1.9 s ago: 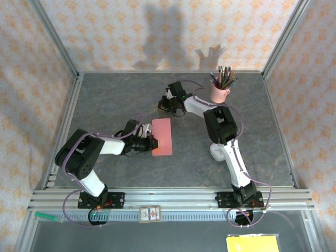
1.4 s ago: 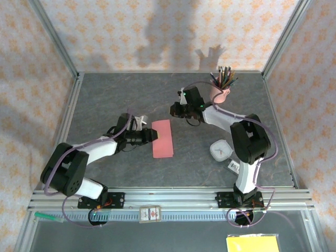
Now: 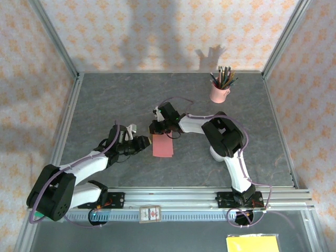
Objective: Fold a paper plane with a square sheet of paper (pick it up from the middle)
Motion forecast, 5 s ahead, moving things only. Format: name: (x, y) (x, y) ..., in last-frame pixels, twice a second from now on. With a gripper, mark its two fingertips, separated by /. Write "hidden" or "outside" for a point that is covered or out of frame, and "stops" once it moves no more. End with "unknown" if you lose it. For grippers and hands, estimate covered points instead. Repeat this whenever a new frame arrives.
robot's left gripper: (147, 144)/(150, 142) (155, 140)/(156, 140) (157, 140)/(157, 139) (155, 144)/(156, 143) (156, 152)/(156, 152) (156, 159)/(156, 159) (156, 148)/(156, 148) (162, 139)/(162, 139) stops
robot's right gripper: (150, 131)/(150, 131) (150, 131)/(150, 131) (150, 131)/(150, 131) (151, 131)/(151, 131) (151, 131)/(151, 131) (151, 131)/(151, 131) (152, 131)/(152, 131) (168, 119)/(171, 120) (175, 131)/(178, 132) (173, 146)/(178, 147) (174, 152)/(179, 153)

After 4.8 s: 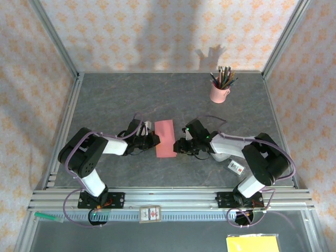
robot's left gripper: (160, 141)/(160, 141) (160, 141)/(160, 141) (160, 141)/(160, 141) (160, 141)/(160, 141) (160, 141)/(160, 141) (159, 137)/(163, 136) (161, 148)/(168, 153) (160, 148)/(168, 155) (164, 146)/(169, 150) (167, 147)/(168, 148) (170, 150)/(170, 150)
robot's right gripper: (174, 150)/(179, 151) (172, 151)/(177, 152) (172, 151)/(176, 152) (174, 153)/(177, 154) (175, 152)/(176, 153) (173, 148)/(173, 148) (171, 146)/(171, 146) (170, 146)/(170, 146) (170, 146)/(170, 146) (170, 146)/(170, 146) (175, 139)/(178, 142)

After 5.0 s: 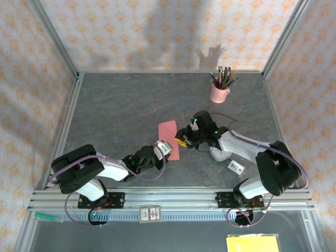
folded pink paper: (169, 141) (171, 145) (174, 149) (175, 149) (174, 149) stops
robot's left gripper: (170, 150)/(170, 151) (173, 156)/(173, 157) (174, 157)/(174, 157) (171, 153)/(171, 154) (169, 153)/(169, 153) (169, 152)/(170, 152) stops
robot's right gripper: (175, 138)/(179, 142) (176, 130)/(178, 132) (178, 137)/(180, 138) (179, 138)/(180, 138) (178, 137)/(180, 138) (178, 137)/(180, 137) (178, 137)/(180, 137) (178, 137)/(180, 137) (178, 137)/(180, 137) (178, 136)/(180, 137) (176, 134)/(179, 135)

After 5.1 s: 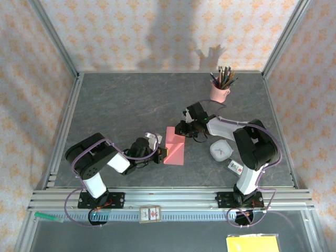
robot's right gripper: (176, 133)/(179, 133) (177, 134)/(180, 135) (178, 137)/(181, 138) (178, 136)/(181, 137) (177, 135)/(179, 135) (172, 146)/(173, 146) (173, 149)/(173, 149) (173, 149)/(174, 149) (175, 148)/(175, 148) (179, 145)/(179, 145) (180, 144)/(180, 144)

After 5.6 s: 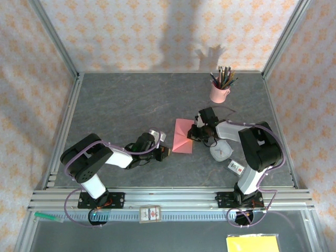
folded pink paper: (183, 136) (180, 139) (177, 141) stops
robot's left gripper: (169, 150)/(169, 150) (172, 143)/(172, 143) (181, 147)/(182, 147) (180, 151)/(180, 151) (179, 152)/(179, 152) (174, 155)/(175, 155) (177, 155)/(177, 155) (181, 150)/(181, 150) (179, 151)/(180, 151) (176, 154)/(176, 154) (170, 159)/(171, 159)
robot's right gripper: (188, 137)/(189, 137) (185, 140)/(186, 140) (182, 142)/(182, 142) stops

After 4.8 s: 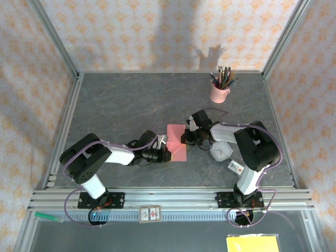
folded pink paper: (176, 143) (176, 142) (176, 142) (176, 142) (176, 142) (176, 142) (176, 142) (175, 142) (178, 137) (181, 131) (176, 139)
robot's left gripper: (172, 158)/(172, 158) (168, 162)/(168, 162) (176, 151)/(176, 151) (173, 155)/(173, 155) (173, 155)/(173, 155) (173, 155)/(173, 155) (173, 155)/(173, 155) (172, 155)/(173, 155) (172, 155)/(172, 155) (172, 155)/(172, 155) (171, 150)/(172, 150)
robot's right gripper: (182, 142)/(182, 142) (182, 142)/(182, 142) (182, 142)/(182, 142) (181, 142)/(181, 142) (179, 138)/(181, 139) (176, 146)/(177, 146) (174, 150)/(174, 150) (173, 150)/(174, 150) (176, 147)/(177, 147) (182, 136)/(182, 136) (176, 145)/(177, 145)

